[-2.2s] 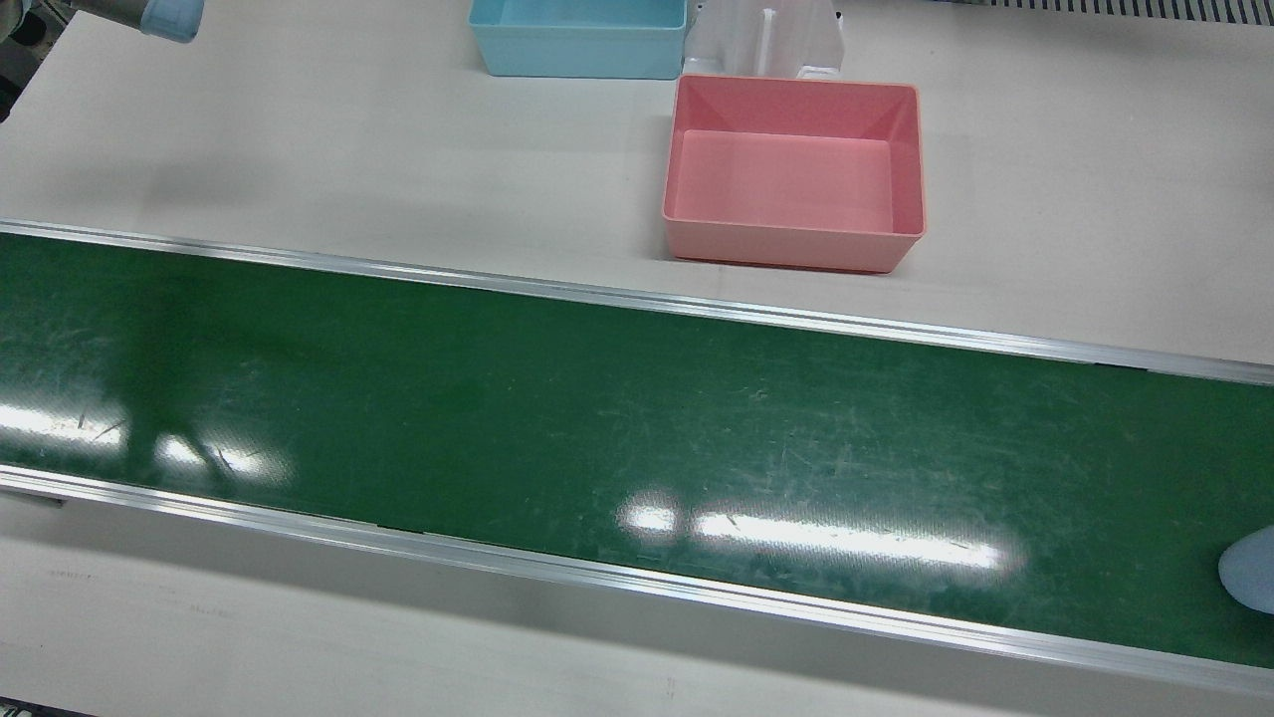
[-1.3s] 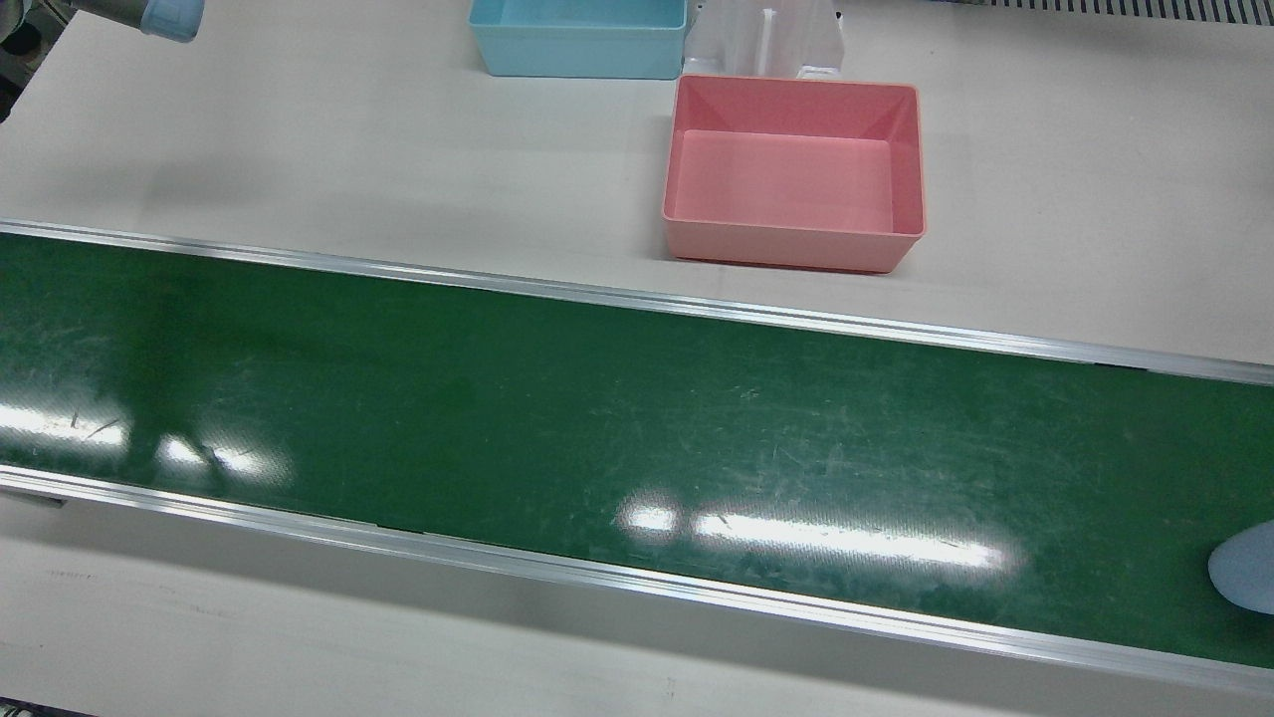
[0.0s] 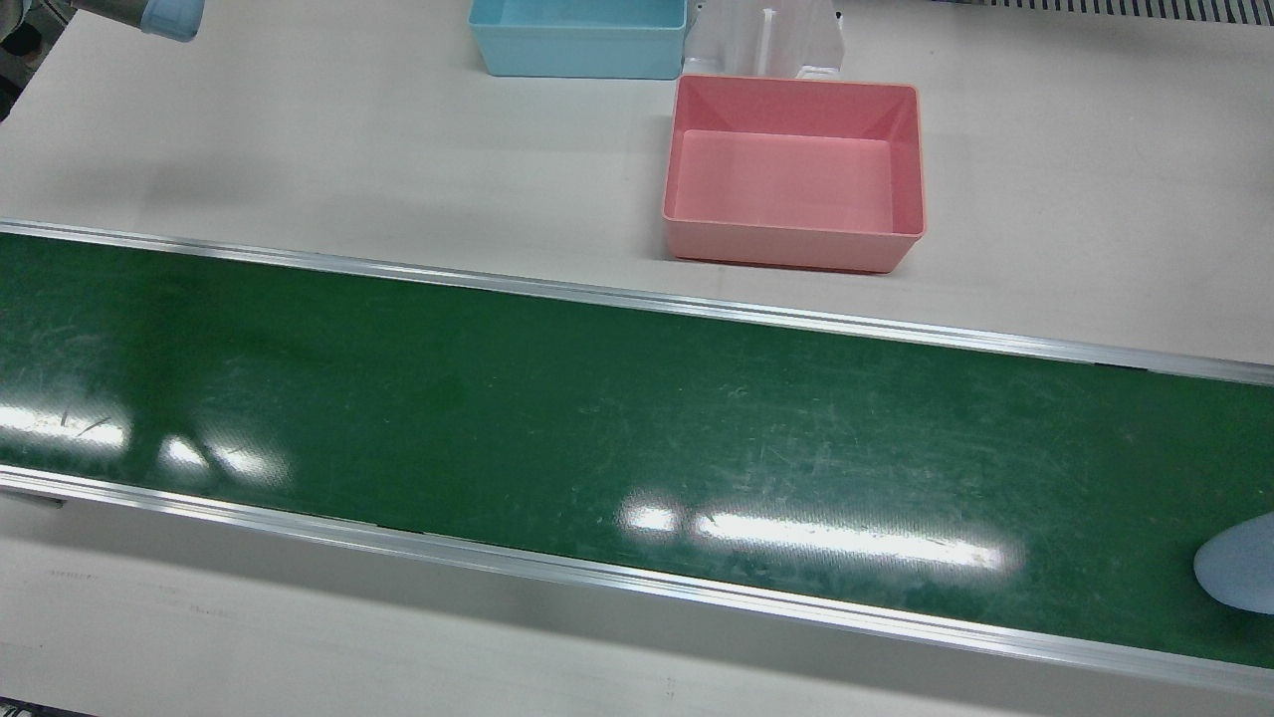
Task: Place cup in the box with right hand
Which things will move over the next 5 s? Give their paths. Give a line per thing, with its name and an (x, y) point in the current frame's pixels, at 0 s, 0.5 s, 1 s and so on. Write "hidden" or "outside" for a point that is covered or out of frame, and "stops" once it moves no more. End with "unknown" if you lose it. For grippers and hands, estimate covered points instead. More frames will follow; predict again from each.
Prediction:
light blue plastic cup: (1272, 556) (1272, 554) (1270, 553) (1263, 553) (1256, 552) (1247, 551) (1238, 550) (1229, 549) (1220, 548) (1212, 546) (1202, 545)

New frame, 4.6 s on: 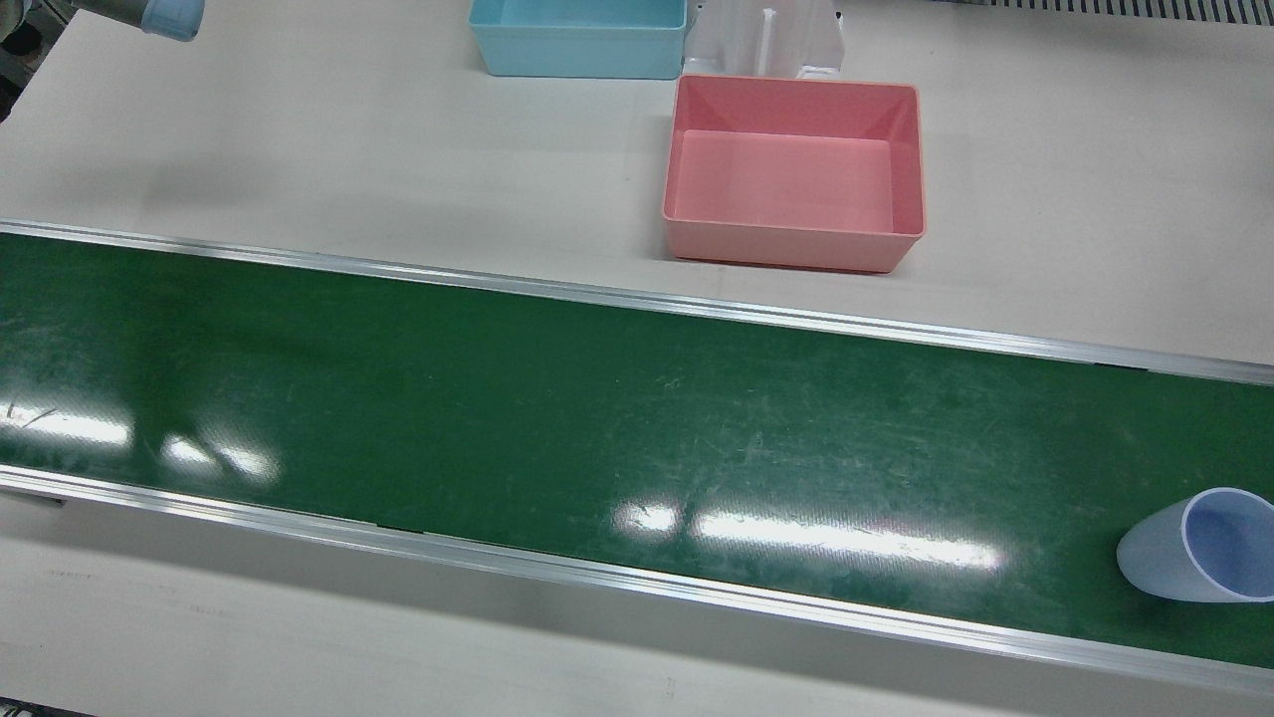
light blue plastic cup: (1210, 546) (1201, 544) (1191, 543) (1181, 542) (1173, 541) (1166, 540) (1159, 538) (1151, 537) (1143, 536) (1136, 534) (1129, 533)

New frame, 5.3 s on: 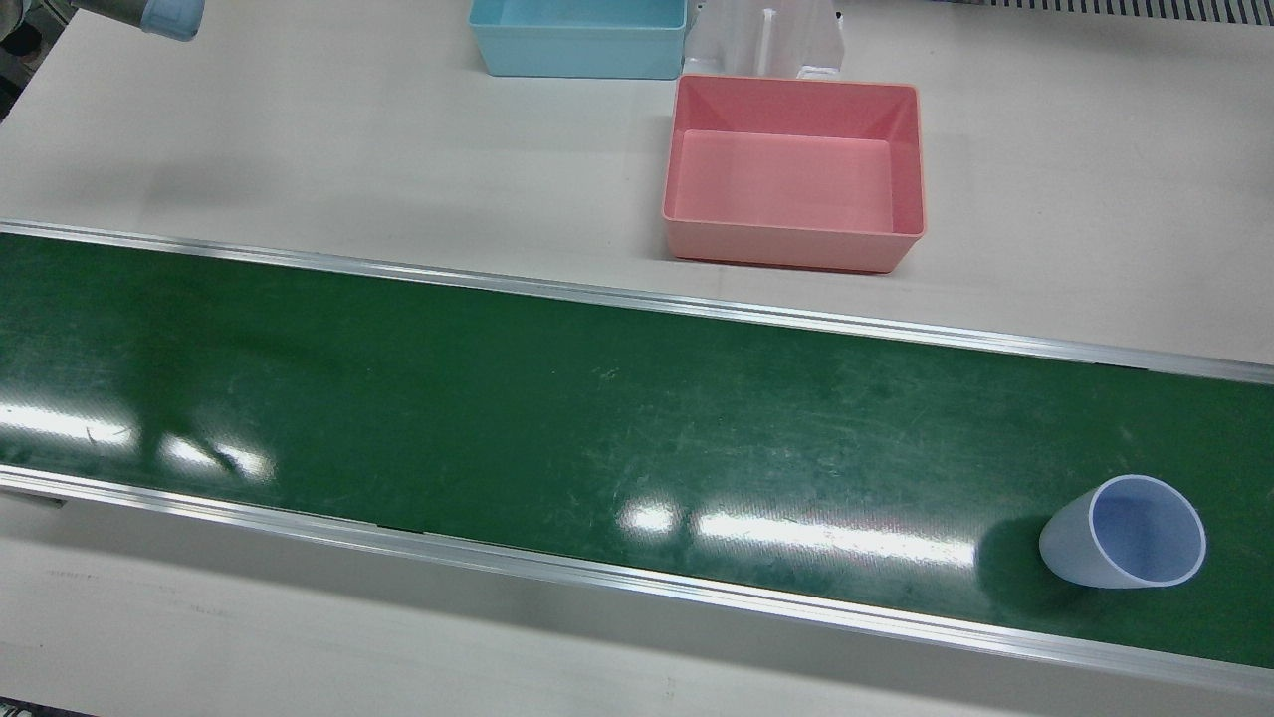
light blue plastic cup: (1125, 532) (1117, 531) (1110, 530) (1101, 529) (1093, 528) (1084, 526) (1076, 525) (1068, 524) (1059, 523) (1051, 521) (1042, 520)

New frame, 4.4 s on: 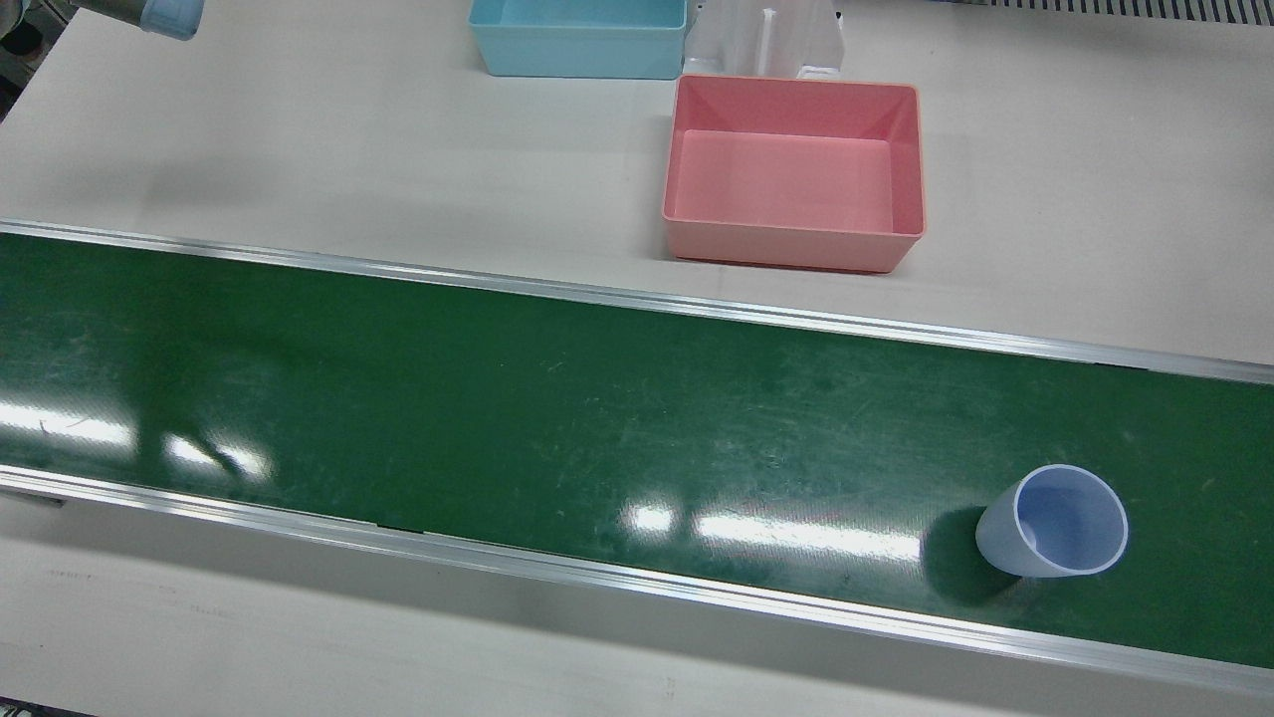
light blue plastic cup: (1053, 522) (1045, 521) (1036, 519) (1028, 518) (1020, 517) (1012, 515) (1004, 514) (996, 513) (987, 512) (979, 511) (970, 509)

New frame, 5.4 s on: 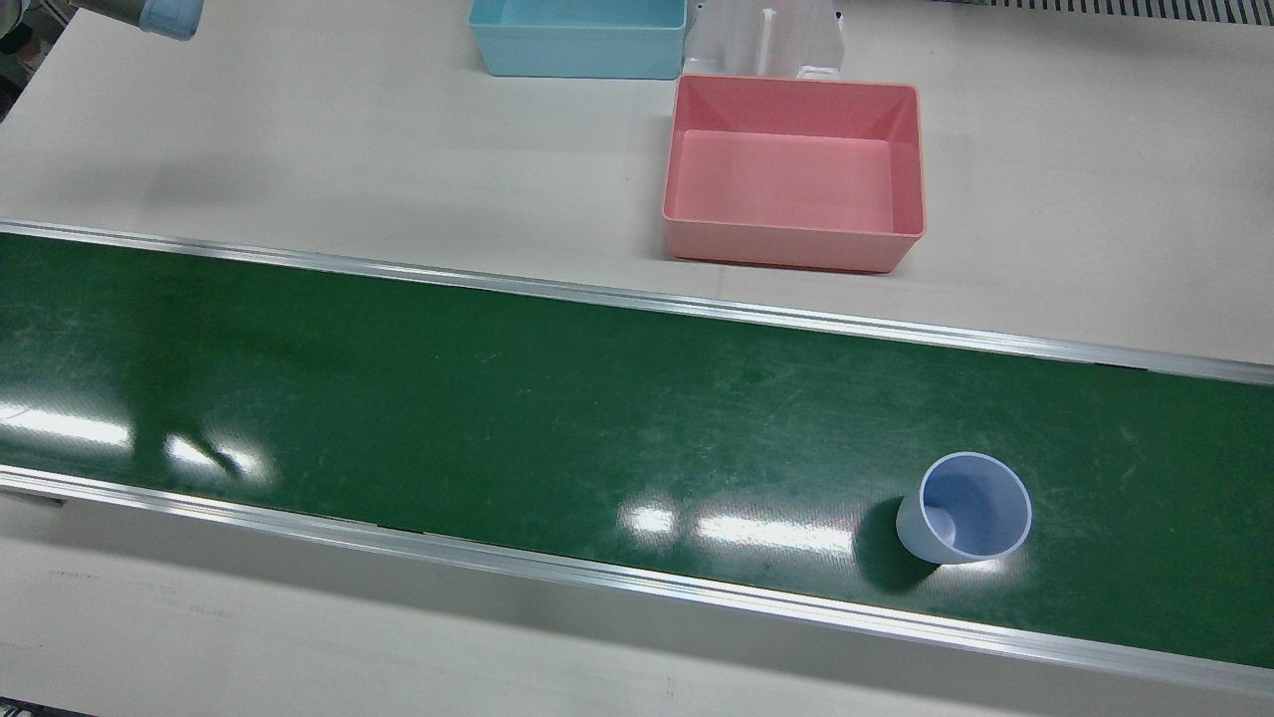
light blue plastic cup: (963, 508) (957, 508) (948, 506) (938, 504) (930, 503) (921, 501) (913, 500) (904, 498) (896, 497) (887, 496) (879, 496)

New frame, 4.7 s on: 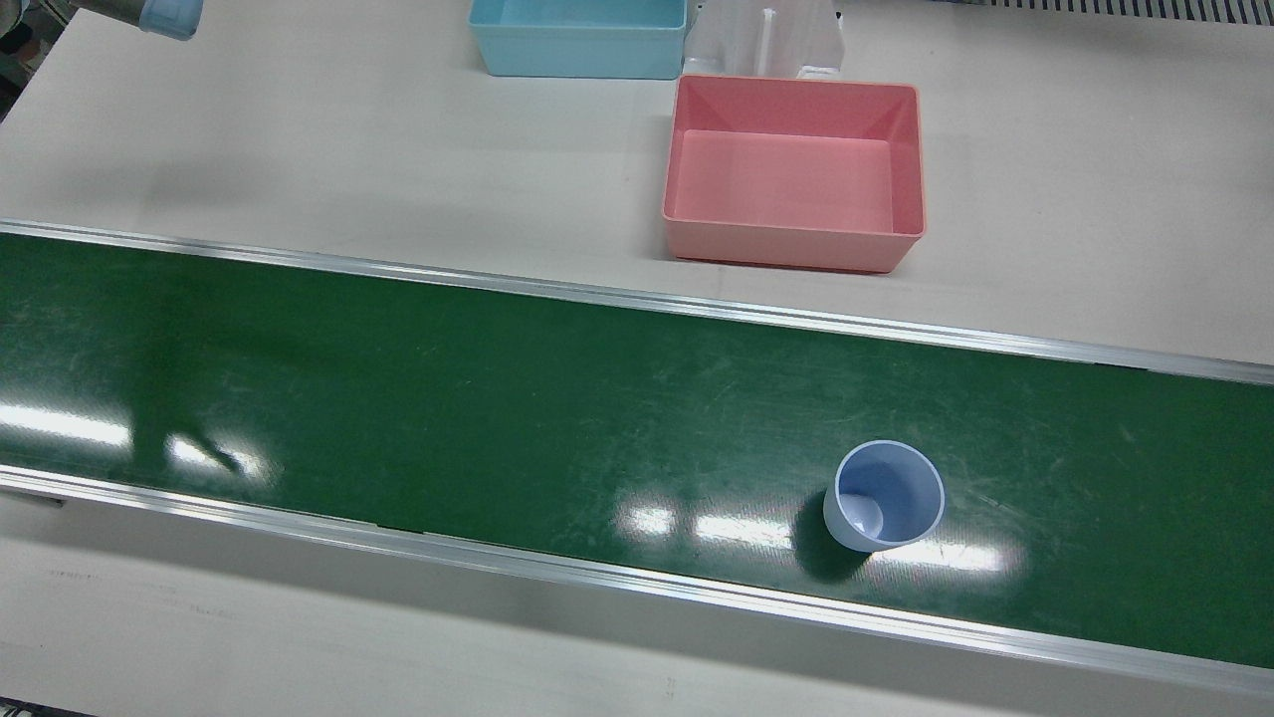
light blue plastic cup: (884, 496) (876, 495) (868, 495) (861, 494) (853, 491) (846, 490) (837, 490) (829, 489) (822, 487) (814, 486) (805, 484)

